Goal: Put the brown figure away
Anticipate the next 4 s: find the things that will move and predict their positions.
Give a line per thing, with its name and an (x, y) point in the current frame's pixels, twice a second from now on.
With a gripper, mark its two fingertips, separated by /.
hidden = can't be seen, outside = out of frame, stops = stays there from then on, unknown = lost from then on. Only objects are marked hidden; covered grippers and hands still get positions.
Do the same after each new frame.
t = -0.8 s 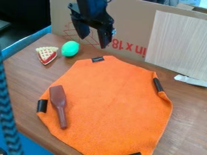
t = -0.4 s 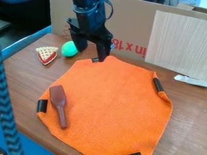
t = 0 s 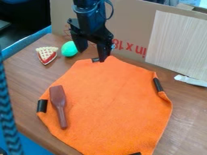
brown bottle-shaped figure: (59, 103) (59, 103) (59, 103) (59, 103) (59, 103) (55, 101) (33, 88) (11, 76) hidden
black robot gripper: (82, 52)/(102, 62) (61, 68)/(86, 69) (47, 83)/(73, 77) (42, 94)/(66, 85) (43, 100)/(66, 91) (44, 103)/(63, 97) (24, 91)/(41, 86) (5, 79)/(18, 74) (0, 79)/(9, 74)

